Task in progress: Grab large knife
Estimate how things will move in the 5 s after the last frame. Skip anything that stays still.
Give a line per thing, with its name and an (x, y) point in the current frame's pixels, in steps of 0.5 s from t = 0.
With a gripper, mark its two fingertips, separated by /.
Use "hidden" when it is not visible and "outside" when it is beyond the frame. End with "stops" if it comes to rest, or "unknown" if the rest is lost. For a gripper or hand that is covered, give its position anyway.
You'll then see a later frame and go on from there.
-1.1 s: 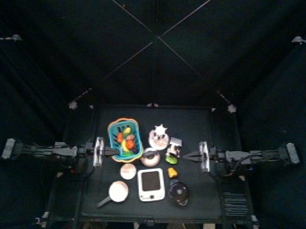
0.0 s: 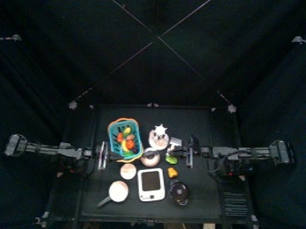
right gripper: (168, 153)/(168, 153) (166, 152)/(168, 144) (167, 151)/(172, 140) (165, 151)/(174, 142) (162, 148)/(172, 142) (160, 146)/(171, 142) (158, 143)/(170, 142) (160, 142)/(171, 141) stops

